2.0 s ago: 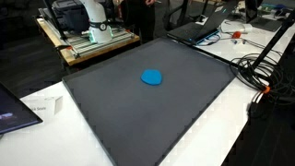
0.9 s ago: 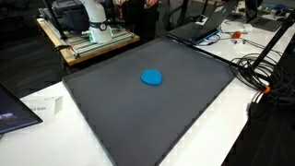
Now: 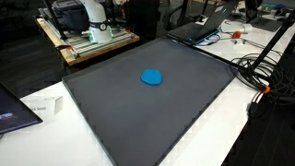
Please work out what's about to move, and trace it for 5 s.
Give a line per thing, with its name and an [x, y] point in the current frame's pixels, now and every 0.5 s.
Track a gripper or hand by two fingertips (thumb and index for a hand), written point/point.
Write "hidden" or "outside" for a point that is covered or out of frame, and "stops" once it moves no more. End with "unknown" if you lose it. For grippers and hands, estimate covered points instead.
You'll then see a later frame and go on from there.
thin stick with black handle: hidden hidden hidden hidden hidden hidden [131, 4] [153, 2] [162, 2] [165, 13] [171, 28]
human hand on the left: [123, 1]/[121, 5] [124, 1]/[121, 5] [123, 1]/[121, 5] [123, 1]/[121, 5] [123, 2]/[120, 5] [120, 4]/[117, 7] [129, 1]/[127, 4] [134, 1]/[131, 4] [134, 1]/[131, 4] [137, 1]/[134, 5] [142, 1]/[138, 5]
human hand on the right: outside outside outside outside outside [151, 11]/[152, 16] [156, 4]/[157, 7] outside outside [171, 1]/[174, 3] [171, 3]/[174, 6]
gripper: outside outside outside outside outside outside outside outside outside [164, 7]/[166, 7] [174, 26]/[176, 27]

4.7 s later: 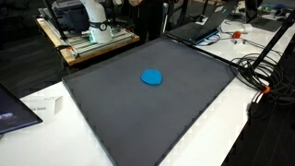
thin stick with black handle: [167, 18] [172, 33] [177, 46] [179, 52] [176, 57] [175, 60] [176, 62] [178, 64] [179, 62] [178, 58] [178, 56]
human hand on the left: [139, 1]/[136, 6] [143, 1]/[139, 5] [146, 1]/[142, 5] [147, 1]/[144, 5] stops
human hand on the right: [171, 1]/[174, 3] [170, 4]/[173, 7] [167, 5]/[170, 8] [160, 1]/[163, 2] [160, 1]/[163, 4] [159, 2]/[162, 5] [159, 2]/[163, 6] [159, 3]/[163, 7] [160, 2]/[163, 5] [161, 1]/[164, 4] [161, 1]/[165, 3]
gripper: [167, 14]/[169, 14] [177, 31]/[179, 32] [180, 41]/[182, 41] [182, 48]/[184, 49] [179, 54]/[180, 55] [177, 56]/[178, 58] [179, 59]/[180, 60] [181, 62]/[182, 63] [182, 60]/[182, 61] [181, 54]/[182, 56] [180, 53]/[181, 55]

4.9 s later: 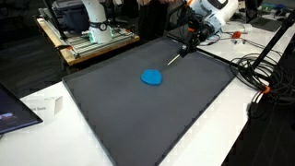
thin stick with black handle: [178, 56] [178, 56] [178, 55] [177, 54] [178, 55] [179, 57] [177, 59] [172, 61] [166, 61] [159, 61] [152, 60]
human hand on the left: [149, 1]/[146, 5] [148, 1]/[145, 5] [148, 1]/[143, 5] [146, 1]/[143, 4] [145, 0]/[142, 4] [143, 2]/[140, 5] [138, 3]/[136, 7] [134, 3]/[132, 7] [133, 2]/[130, 6] outside outside
human hand on the right: [161, 1]/[165, 3] [160, 1]/[165, 3] [160, 1]/[165, 3] [158, 2]/[164, 4] [155, 2]/[161, 5] [149, 3]/[155, 6] [144, 4]/[148, 8] outside outside outside outside
gripper: [181, 53]/[181, 54] [179, 54]/[180, 55] [180, 53]/[181, 54] [180, 52]/[181, 53] [180, 52]/[182, 52] [182, 54]/[184, 54] [177, 56]/[180, 56] [171, 60]/[174, 59] [162, 60]/[165, 59] [154, 60]/[157, 59] [148, 60]/[151, 59]

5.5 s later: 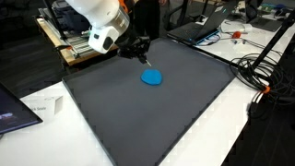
thin stick with black handle: [146, 61] [140, 62] [138, 61] [138, 61] [134, 64] [132, 67] [134, 72] [134, 74] [134, 73] [135, 67] [136, 62]
gripper: [142, 60]/[144, 59] [136, 61]/[138, 60] [134, 60]/[137, 59] [135, 61]/[137, 60] [129, 63]/[131, 62] [128, 68]/[129, 67] [130, 72]/[131, 71] [129, 76]/[130, 75] [128, 75]/[129, 74] [125, 73]/[126, 71] [131, 64]/[132, 62]

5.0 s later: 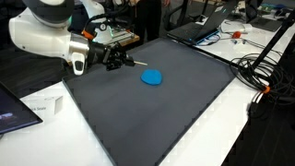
thin stick with black handle: [136, 62] [143, 55] [149, 48] [152, 47] [154, 51] [157, 56] [157, 61] [157, 65] [158, 67] [158, 67] [160, 61]
gripper: [131, 64]/[132, 62] [139, 55]/[141, 53] [146, 46]/[149, 45] [149, 45]/[151, 44] [153, 48]/[155, 47] [155, 55]/[157, 55] [156, 59]/[158, 58] [158, 62]/[160, 62] [158, 65]/[160, 65] [158, 66]/[160, 65] [158, 61]/[160, 61]

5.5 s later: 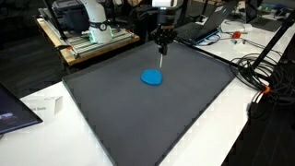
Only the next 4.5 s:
thin stick with black handle: [162, 56] [167, 55] [173, 55] [177, 56] [178, 62] [177, 66] [175, 69] [175, 66] stops
human hand on the left: [139, 1]/[136, 5] [142, 1]/[138, 5] [145, 1]/[141, 5] stops
gripper: [162, 53]/[164, 53] [168, 48]/[170, 48] [174, 48]/[176, 48] [179, 53]/[180, 54] [180, 59]/[181, 60] [180, 64]/[181, 65] [178, 66]/[178, 67] [178, 63]/[178, 64] stops

